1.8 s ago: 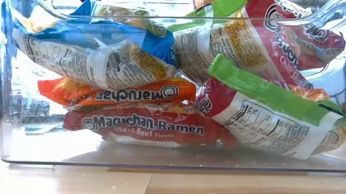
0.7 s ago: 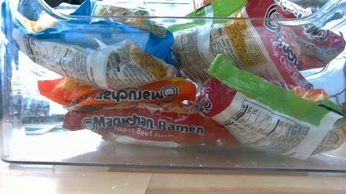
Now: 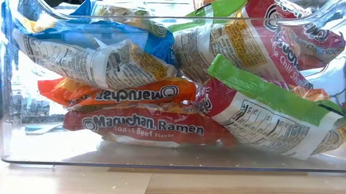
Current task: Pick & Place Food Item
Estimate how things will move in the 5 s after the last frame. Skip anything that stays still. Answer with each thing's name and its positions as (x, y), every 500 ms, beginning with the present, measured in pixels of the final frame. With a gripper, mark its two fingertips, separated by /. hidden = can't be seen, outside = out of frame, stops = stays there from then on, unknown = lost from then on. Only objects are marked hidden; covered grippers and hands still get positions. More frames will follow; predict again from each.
black robot gripper: outside outside outside outside outside outside outside (37, 84)/(68, 91) (40, 102)/(66, 115) (45, 113)/(64, 120) outside

